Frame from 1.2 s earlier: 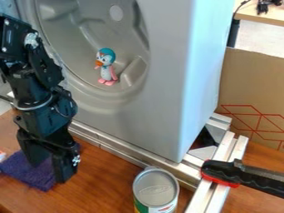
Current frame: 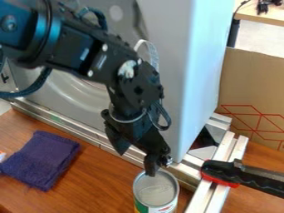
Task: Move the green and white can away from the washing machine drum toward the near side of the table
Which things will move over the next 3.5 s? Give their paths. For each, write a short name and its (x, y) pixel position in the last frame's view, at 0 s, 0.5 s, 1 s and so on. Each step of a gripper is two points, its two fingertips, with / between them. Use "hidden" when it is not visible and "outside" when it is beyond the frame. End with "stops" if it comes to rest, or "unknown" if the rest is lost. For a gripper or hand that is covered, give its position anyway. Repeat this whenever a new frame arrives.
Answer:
green and white can: (156, 196) (157, 196) (161, 196) (165, 196) (160, 202) (154, 209) hidden (126, 211)
black robot gripper: (121, 154)/(151, 176) (138, 158)/(167, 179) (143, 163)/(172, 180) (148, 168)/(177, 182) (136, 187)/(165, 197) (120, 208)/(150, 211) outside outside

